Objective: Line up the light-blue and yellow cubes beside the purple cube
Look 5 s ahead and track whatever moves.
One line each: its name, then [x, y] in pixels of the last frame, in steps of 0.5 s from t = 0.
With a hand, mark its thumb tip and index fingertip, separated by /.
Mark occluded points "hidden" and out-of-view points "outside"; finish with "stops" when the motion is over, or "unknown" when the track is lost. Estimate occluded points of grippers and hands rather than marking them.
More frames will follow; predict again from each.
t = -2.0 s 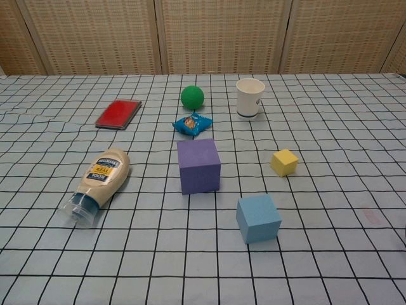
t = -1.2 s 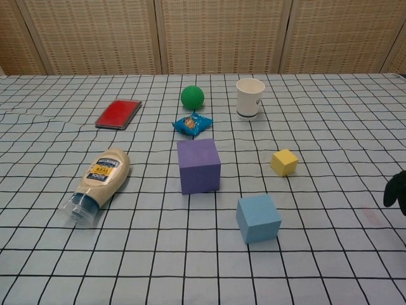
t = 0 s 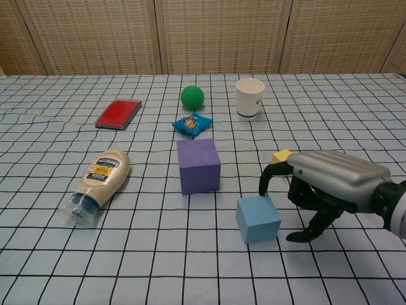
light-blue cube: [258, 219] [259, 226] [262, 198] [254, 186] [241, 176] [235, 169] [231, 167] [225, 171] [230, 161] [225, 168] [221, 168]
purple cube: [199, 166] [199, 166] [199, 166] [198, 166] [197, 165] [196, 165] [195, 164] [190, 163] [190, 163] [189, 163] [186, 162]
right robot hand: [287, 238]/[262, 194] [275, 242]/[262, 203] [277, 215]/[266, 177] [267, 201]/[259, 166] [251, 191]/[247, 158] [245, 183]/[241, 151] [242, 180]/[237, 149] [236, 184]/[231, 152] [241, 174]/[236, 142] [235, 180]/[230, 149] [231, 181]/[226, 150]

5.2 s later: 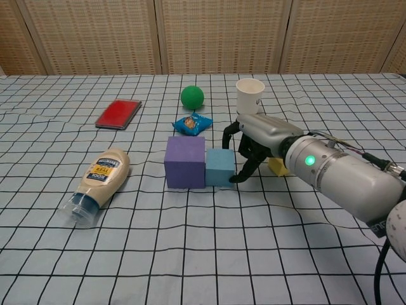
right robot hand: [230, 180]/[225, 149] [239, 182]/[232, 150] [244, 174]/[231, 140] [260, 170]/[254, 166] [260, 172]/[254, 173] [255, 172]/[245, 169] [250, 172]/[239, 167] [253, 171]/[242, 166] [252, 172]/[240, 167] [246, 175]/[234, 168] [244, 174]/[232, 167]

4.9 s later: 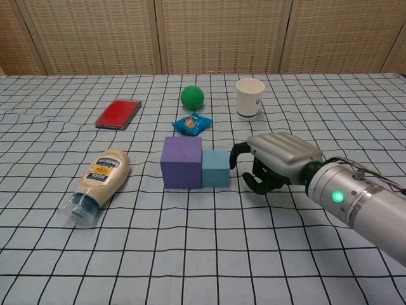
yellow cube: hidden hidden [283, 163] [283, 163] [283, 163] [283, 164] [286, 170] [270, 167] [252, 168] [245, 167] [241, 169]
right robot hand: [244, 175]/[232, 168] [246, 172]/[232, 165] [258, 166]/[244, 150] [290, 168]/[272, 141] [300, 172]/[284, 145] [297, 176]/[282, 151] [295, 177]/[287, 156] [278, 174]/[271, 153] [260, 176]/[255, 154] [252, 175]/[249, 153] [246, 178]/[244, 156]

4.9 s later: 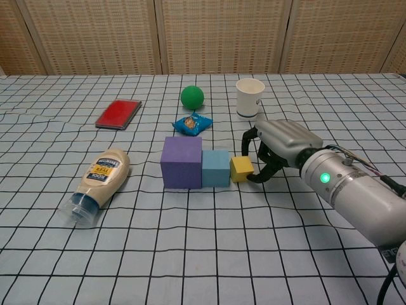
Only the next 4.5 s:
light-blue cube: [216, 168] [210, 169] [210, 170] [210, 170] [210, 170] [210, 170] [210, 170] [209, 169] [207, 168] [205, 169]
yellow cube: [242, 169] [236, 170] [237, 170] [237, 171] [237, 171] [236, 171] [234, 172] [232, 172] [230, 172] [228, 172]
purple cube: [181, 163] [176, 163] [176, 163] [176, 163] [176, 163] [176, 163] [176, 163] [175, 163] [173, 163] [170, 163]
right robot hand: [247, 177]/[245, 156] [243, 178]/[240, 157] [244, 179]/[240, 157] [248, 182]/[241, 157] [256, 175]/[249, 158] [260, 167]/[254, 170] [253, 170]/[246, 173] [251, 172]/[244, 175] [249, 172]/[241, 175] [268, 176]/[260, 172]

